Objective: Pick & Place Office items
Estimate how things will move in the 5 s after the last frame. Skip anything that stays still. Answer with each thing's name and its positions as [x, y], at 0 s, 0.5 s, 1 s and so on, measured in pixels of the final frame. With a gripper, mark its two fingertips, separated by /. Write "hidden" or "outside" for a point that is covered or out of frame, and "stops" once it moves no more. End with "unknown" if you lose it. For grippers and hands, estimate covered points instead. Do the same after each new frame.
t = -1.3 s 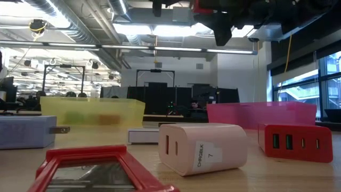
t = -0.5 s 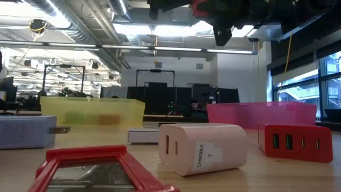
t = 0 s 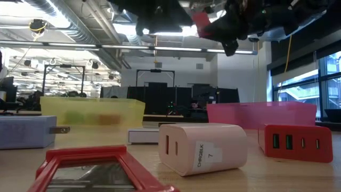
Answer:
robot's left gripper: [183, 31]/[192, 24] [177, 42]/[186, 36] [177, 42]/[186, 36] [176, 46]/[185, 40] [176, 46]/[185, 40] [163, 62]/[171, 58] [99, 96]/[105, 94] [63, 95]/[55, 96] [43, 102]/[26, 104] [26, 124]/[4, 130] [19, 127]/[5, 130]
robot's right gripper: [202, 31]/[201, 35] [238, 93]/[240, 93] [259, 105]/[261, 104] [267, 117]/[269, 117] [267, 121]/[270, 119] [263, 116]/[270, 114] [243, 86]/[251, 85] [234, 76]/[241, 77] stops

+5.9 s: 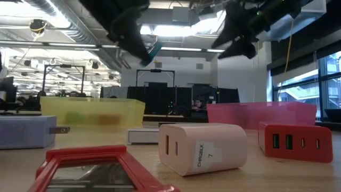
small teal box: [151, 54] [169, 48] [177, 53] [180, 64] [180, 66] [181, 66] [186, 69] [203, 78] [223, 74] [235, 87] [244, 87]
robot's left gripper: [148, 61]/[151, 61] [169, 46]/[174, 46] [176, 62]/[180, 66] [174, 69]/[179, 74] [174, 70]/[177, 77] [174, 66]/[176, 74] [173, 64]/[178, 75] [170, 67]/[177, 76] [176, 73]/[181, 80] [181, 77]/[186, 82] [186, 79]/[187, 82]
robot's right gripper: [212, 49]/[218, 59] [195, 20]/[197, 39] [182, 39]/[186, 58] [172, 60]/[181, 74] [175, 63]/[179, 70] [176, 65]/[179, 69] [178, 66]/[180, 69] [201, 78]/[203, 80] [220, 69]/[222, 70] [233, 88]/[236, 89] [243, 89]/[246, 88]

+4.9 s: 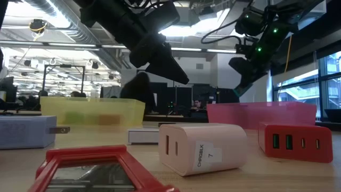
robot's left gripper: [186, 79]/[187, 82] [186, 79]/[187, 82] [186, 79]/[187, 83] [186, 79]/[187, 83] [186, 79]/[187, 83] [186, 79]/[187, 83] [186, 79]/[187, 83] [196, 68]/[200, 67] [192, 80]/[185, 83] [184, 110]/[170, 114] [181, 127]/[164, 134]
robot's right gripper: [241, 87]/[244, 86] [256, 103]/[259, 102] [258, 112]/[261, 111] [253, 109]/[256, 109] [252, 109]/[257, 108] [250, 109]/[258, 108] [238, 89]/[245, 91] [222, 67]/[228, 73] [220, 60]/[225, 64] stops

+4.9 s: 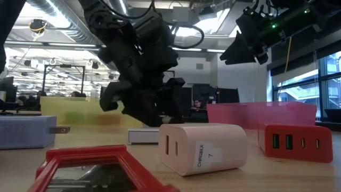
small black box: [172, 127] [189, 111] [206, 95] [223, 79] [225, 71] [230, 63] [232, 59] [233, 58] [234, 59] [236, 72] [241, 90]
robot's left gripper: [181, 127]/[164, 134] [180, 128]/[169, 133] [186, 121]/[185, 122] [219, 82]/[221, 80] [223, 72]/[225, 71] [228, 64]/[230, 62] [230, 60]/[233, 58] [232, 57]/[235, 54] [232, 57]/[237, 53] [210, 72]/[219, 69] [207, 76]/[215, 74]
robot's right gripper: [220, 59]/[225, 63] [220, 59]/[225, 63] [219, 58]/[223, 64] [222, 53]/[222, 61] [225, 51]/[222, 59] [233, 49]/[224, 55] [235, 49]/[227, 58] [233, 52]/[229, 56] [232, 51]/[230, 55] [235, 71]/[234, 73] [239, 84]/[240, 84]

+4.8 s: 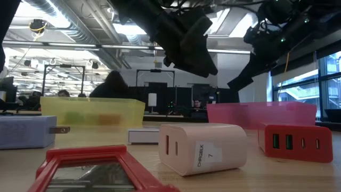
small black box: [240, 83] [241, 100] [240, 106] [240, 111] [239, 113] stops
lavender wall charger: [28, 132] [28, 132] [28, 132] [28, 132] [28, 132] [28, 132] [28, 132] [25, 132] [13, 133] stops
robot's left gripper: [207, 76]/[215, 74] [204, 79]/[213, 77] [198, 85]/[206, 84] [198, 85]/[206, 84] [198, 85]/[206, 84] [198, 86]/[206, 84] [184, 97]/[190, 96] [86, 121]/[89, 116] [46, 122]/[40, 119] [111, 114]/[113, 113] [153, 112]/[152, 113]
robot's right gripper: [237, 80]/[238, 81] [242, 93]/[244, 93] [252, 107]/[254, 106] [253, 115]/[255, 114] [252, 116]/[254, 115] [251, 118]/[256, 115] [241, 92]/[247, 91] [239, 86]/[243, 87] stops

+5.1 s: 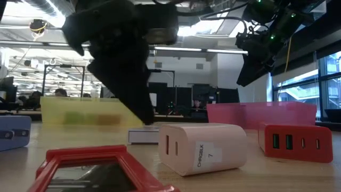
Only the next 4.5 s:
small white box: [149, 137] [149, 136] [154, 114] [164, 69] [178, 39] [187, 40] [189, 40] [190, 40] [198, 55] [231, 77]
robot's left gripper: [153, 120]/[152, 122] [156, 140]/[155, 144] [152, 136]/[151, 138] [164, 58]/[169, 60] [177, 35]/[184, 38] [186, 39]/[193, 41] [186, 40]/[193, 42] [186, 40]/[193, 42] [183, 34]/[193, 39] [181, 30]/[191, 36]
robot's right gripper: [237, 84]/[242, 86] [232, 80]/[237, 83] [231, 80]/[236, 82] [220, 69]/[227, 76] [205, 26]/[207, 45] [203, 24]/[204, 42] [191, 25]/[192, 42] [190, 35]/[191, 40] [194, 46]/[195, 50] [225, 68]/[227, 70]

